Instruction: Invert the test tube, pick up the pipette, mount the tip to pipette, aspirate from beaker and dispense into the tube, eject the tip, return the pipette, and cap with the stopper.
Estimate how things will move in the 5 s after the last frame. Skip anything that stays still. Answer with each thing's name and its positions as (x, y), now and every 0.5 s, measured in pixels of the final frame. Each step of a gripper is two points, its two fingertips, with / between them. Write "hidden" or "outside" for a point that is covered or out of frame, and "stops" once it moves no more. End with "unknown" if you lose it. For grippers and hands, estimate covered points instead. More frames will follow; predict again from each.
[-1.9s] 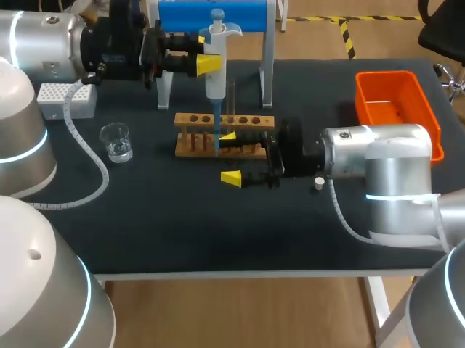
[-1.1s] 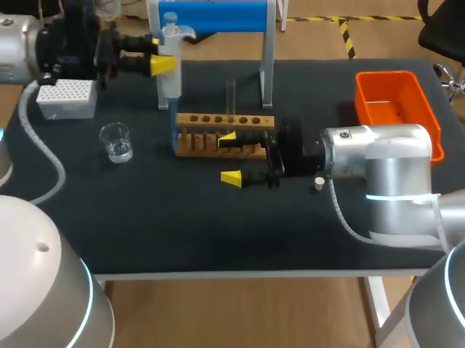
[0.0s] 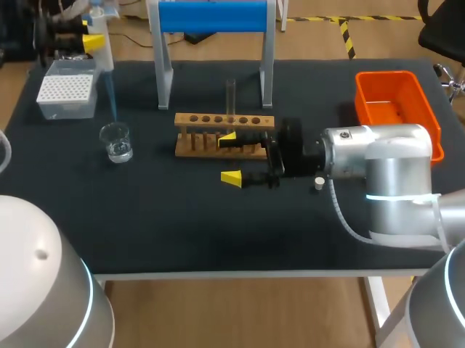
white pipette with blue tip: (104, 54) (102, 54) (99, 60) (97, 63) (97, 63) (97, 63) (97, 63) (97, 64) (97, 64) (97, 65) (96, 71)
robot's left gripper: (104, 28)/(104, 36) (101, 30)/(101, 38) (95, 37)/(96, 45) (94, 39)/(94, 46) (93, 38)/(94, 46) (93, 39)/(94, 46) (93, 39)/(94, 46) (94, 39)/(94, 46) (94, 39)/(94, 46) (94, 38)/(94, 46) (93, 43)/(94, 51)
robot's right gripper: (218, 175)/(215, 145) (218, 175)/(215, 145) (218, 175)/(215, 145) (218, 175)/(215, 145) (218, 175)/(215, 145) (198, 174)/(201, 144) (166, 174)/(174, 144) (148, 173)/(160, 144) (133, 168)/(148, 140) (131, 170)/(146, 141) (129, 170)/(145, 142)

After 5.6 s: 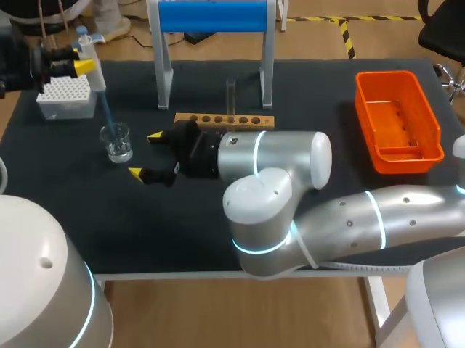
white pipette with blue tip: (96, 78) (99, 85) (100, 91) (101, 95) stops
robot's left gripper: (93, 53)/(94, 61) (97, 62)/(98, 69) (98, 69)/(99, 76) (100, 73)/(100, 80) stops
robot's right gripper: (129, 170)/(145, 142) (129, 170)/(145, 142) (129, 170)/(145, 142) (129, 170)/(145, 142) (129, 170)/(145, 142) (129, 170)/(145, 142) (126, 166)/(143, 137) (134, 152)/(150, 120) (139, 128)/(153, 94) (144, 100)/(153, 66) (135, 79)/(137, 47)

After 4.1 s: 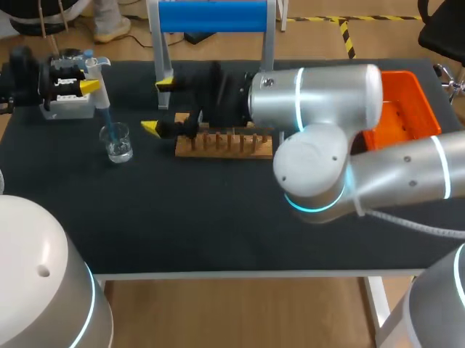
robot's right gripper: (141, 123)/(154, 89) (142, 95)/(150, 62) (133, 76)/(134, 44) (126, 56)/(126, 34) (119, 46)/(119, 44) (108, 40)/(108, 40) (93, 41)/(93, 41) (82, 43)/(82, 43) (78, 45)/(78, 45) (79, 47)/(79, 47) (81, 49)/(81, 49)

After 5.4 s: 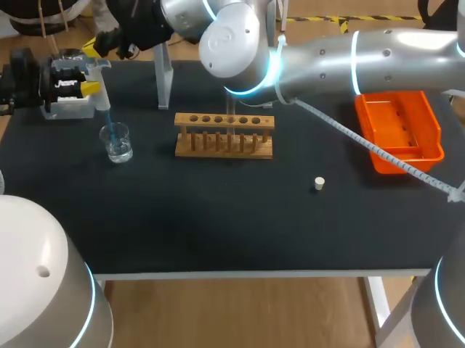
robot's right gripper: (83, 54)/(83, 53) (85, 57)/(85, 57) (82, 53)/(82, 53) (86, 45)/(89, 35) (132, 55)/(134, 27) (195, 61)/(194, 33) (241, 73)/(241, 46) (247, 94)/(247, 68) (238, 106)/(236, 79) (229, 114)/(225, 87) (227, 117)/(222, 91)

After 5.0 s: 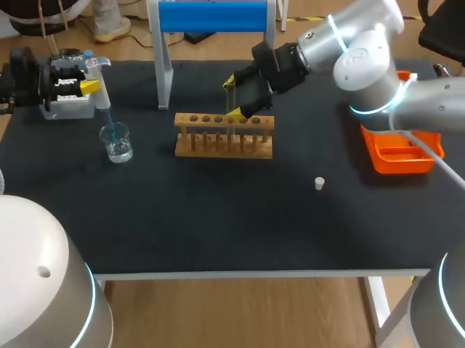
white pipette with blue tip: (101, 96) (101, 96) (101, 96) (101, 96) (101, 96) (101, 96) (101, 96) (101, 96) (101, 96) (102, 94) (102, 79)
robot's left gripper: (99, 74)/(99, 81) (99, 74)/(99, 81) (99, 74)/(99, 81) (99, 74)/(99, 81) (99, 74)/(99, 81) (99, 74)/(99, 81) (99, 74)/(99, 81) (99, 74)/(99, 81) (99, 74)/(99, 81) (100, 72)/(100, 80) (101, 56)/(101, 64)
robot's right gripper: (227, 117)/(222, 91) (222, 120)/(217, 95) (220, 115)/(215, 90) (220, 109)/(214, 84) (219, 110)/(213, 85) (220, 111)/(215, 87) (221, 112)/(217, 88) stops

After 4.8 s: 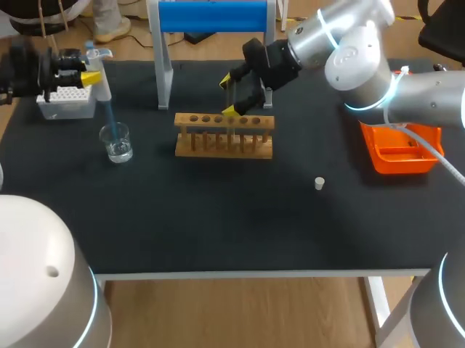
white pipette with blue tip: (102, 88) (103, 66) (120, 33) (169, 1) (217, 0) (228, 0) (228, 0) (229, 0) (234, 0) stops
robot's left gripper: (100, 66)/(100, 74) (101, 46)/(101, 54) (114, 7)/(115, 15) outside outside outside outside outside outside outside outside

